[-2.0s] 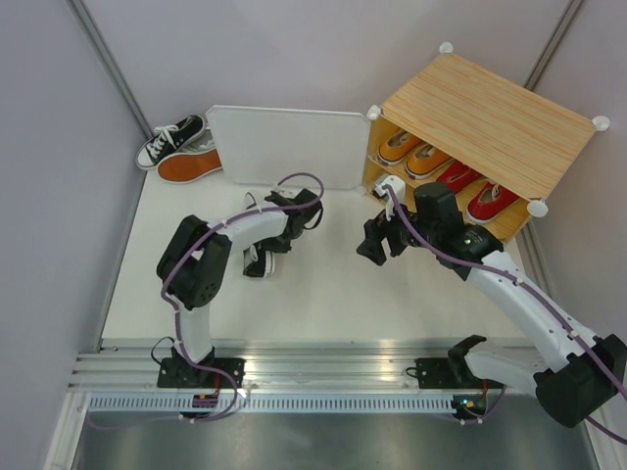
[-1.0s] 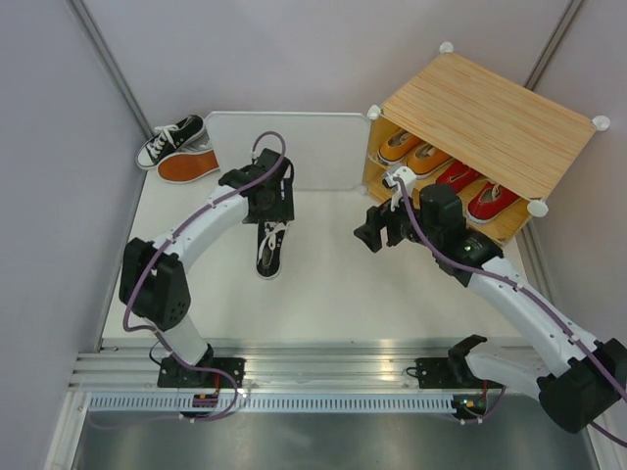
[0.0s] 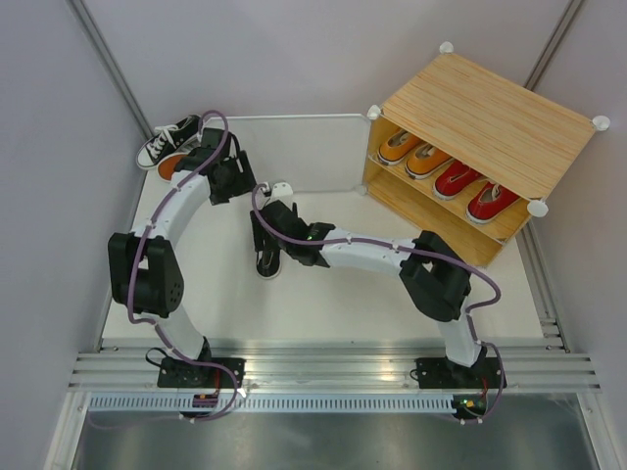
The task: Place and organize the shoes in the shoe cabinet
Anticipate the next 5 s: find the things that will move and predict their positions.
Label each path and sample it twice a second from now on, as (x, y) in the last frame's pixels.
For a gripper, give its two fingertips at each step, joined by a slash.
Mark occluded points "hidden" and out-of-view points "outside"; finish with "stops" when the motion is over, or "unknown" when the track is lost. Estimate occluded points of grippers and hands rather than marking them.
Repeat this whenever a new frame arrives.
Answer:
black sneaker with white laces: (271, 236) (277, 237) (320, 244) (356, 241) (374, 239) (374, 239) (374, 239) (382, 228) (392, 214) (397, 204) (398, 202)
robot's right gripper: (257, 235)/(279, 230) (275, 234)/(276, 234) (328, 243)/(328, 243) (368, 231)/(379, 237) (348, 224)/(375, 228) (335, 249)/(355, 242) (335, 267)/(350, 260) (345, 264)/(349, 261) (365, 246)/(365, 246) (375, 223)/(375, 223) (371, 222)/(381, 211)

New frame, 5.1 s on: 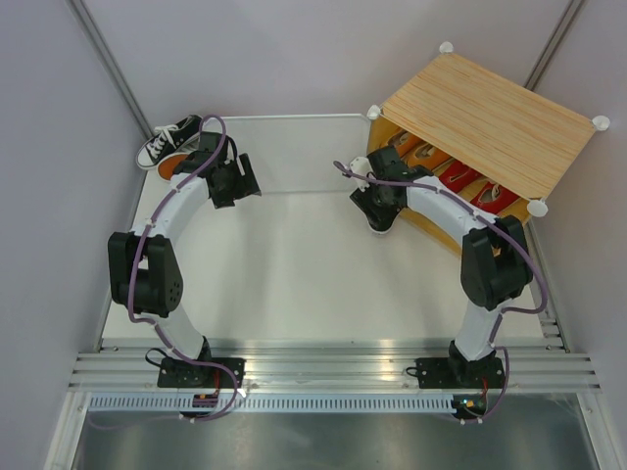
robot's right gripper: (371, 220)/(382, 209) (371, 221)/(386, 206) (371, 223)/(395, 220) (369, 222)/(392, 228) (380, 218)/(384, 219) (394, 199)/(394, 199) (391, 188)/(391, 188) (390, 181)/(390, 181) (385, 180)/(389, 182) (376, 170)/(394, 177) (364, 180)/(390, 184)

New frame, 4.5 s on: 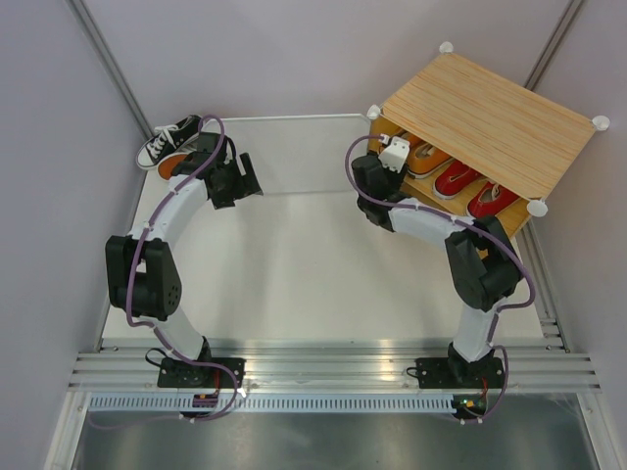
robot's left gripper: (236, 203)/(261, 193) (233, 201)/(258, 189) (208, 171)/(234, 153) (167, 128)/(194, 101) (165, 129)/(189, 103) (184, 129)/(207, 105) (183, 119)/(206, 97) (166, 118)/(187, 92) (157, 142)/(173, 116) (154, 153)/(166, 128) (149, 139)/(157, 115)
robot's right gripper: (375, 170)/(394, 177) (364, 181)/(389, 184) (358, 197)/(386, 189) (350, 208)/(378, 196) (342, 226)/(366, 212) (337, 237)/(359, 223) (335, 239)/(356, 225) (334, 239)/(355, 225) (333, 239)/(354, 225) (331, 241)/(352, 228) (330, 254)/(349, 242)

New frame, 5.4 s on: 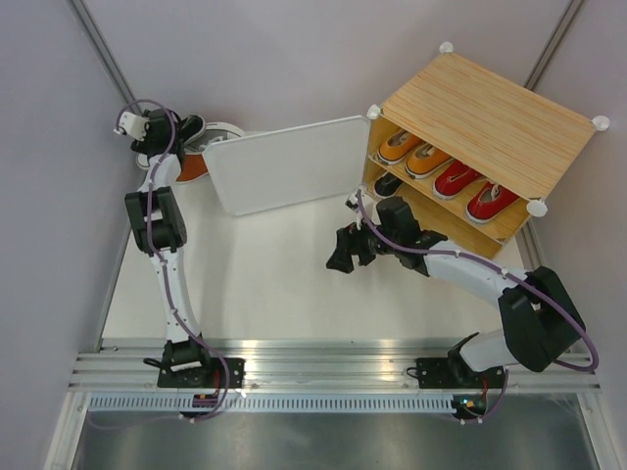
black sneaker with white laces: (170, 141) (171, 143) (177, 161) (178, 185) (178, 216) (187, 244) (212, 256) (253, 259) (293, 261) (335, 276) (342, 282)
grey sneaker with orange sole: (194, 163) (194, 166) (194, 186) (195, 214) (198, 236) (199, 233) stops
translucent white cabinet door: (289, 165) (289, 168) (290, 171) (292, 176) (296, 184) (297, 187) (295, 183) (293, 181) stops
robot's left gripper: (154, 146)/(162, 125) (160, 133)/(160, 133) (163, 156)/(163, 156) (167, 185)/(167, 185) (158, 199)/(158, 199) (167, 226)/(167, 226) (192, 233)/(192, 233) (242, 246)/(242, 246) (295, 255)/(295, 255) (336, 226)/(351, 233) (299, 210)/(325, 216)
robot's right gripper: (327, 265)/(344, 253) (329, 278)/(345, 265) (331, 278)/(347, 265) (332, 277)/(349, 263) (335, 276)/(351, 260) (308, 237)/(326, 226) (268, 195)/(287, 188) (271, 191)/(291, 183) (316, 193)/(342, 182) (364, 221)/(394, 212) (352, 259)/(376, 245)

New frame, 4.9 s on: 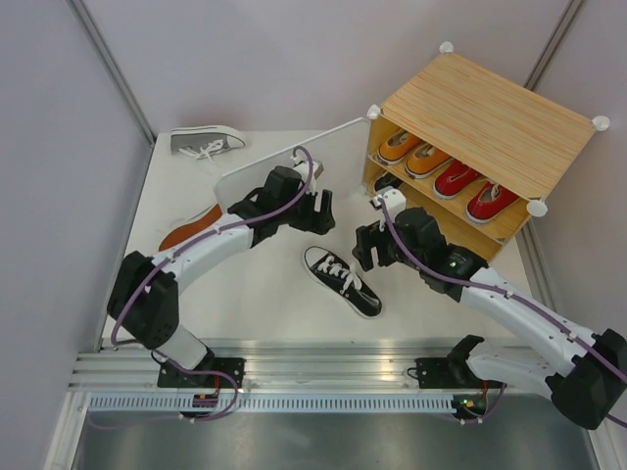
black sneaker with white laces: (342, 282) (342, 282) (354, 273) (376, 257) (376, 262) (375, 264) (375, 264) (378, 257) (383, 243) (388, 229) (399, 216)
translucent white cabinet door: (293, 180) (290, 165) stops
robot's left gripper: (309, 215)/(333, 222) (257, 204)/(284, 205) (247, 205)/(275, 205) stops
robot's right gripper: (353, 251)/(378, 238) (343, 290)/(362, 278) (349, 279)/(349, 278) (378, 256)/(378, 256) (362, 249)/(378, 255) (352, 277)/(367, 271) (344, 297)/(356, 288) (351, 296)/(354, 294) (356, 267)/(356, 267) (361, 250)/(361, 250) (381, 239)/(381, 239)

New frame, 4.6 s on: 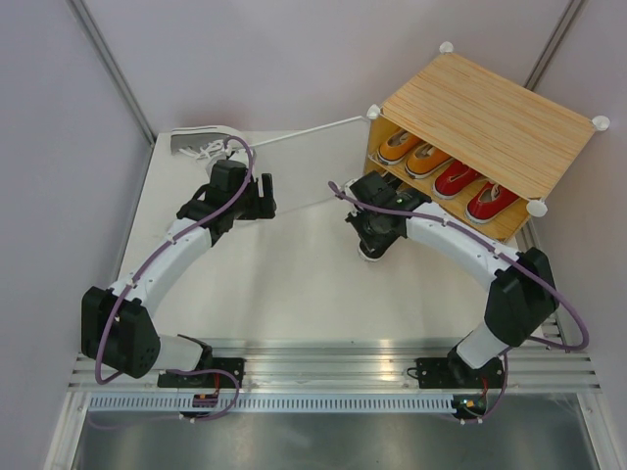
black sneaker with white laces: (390, 225) (402, 212) (412, 202) (416, 199) (416, 199) hidden hidden hidden hidden hidden hidden
robot's right gripper: (368, 245)/(368, 245) (385, 232)/(385, 232) (393, 217)/(393, 217) (388, 212)/(399, 205) (383, 206)/(400, 199) (392, 218)/(410, 223) (396, 219)/(403, 222) (407, 211)/(407, 211) (409, 205)/(409, 205) (406, 201)/(406, 201) (402, 198)/(402, 198)

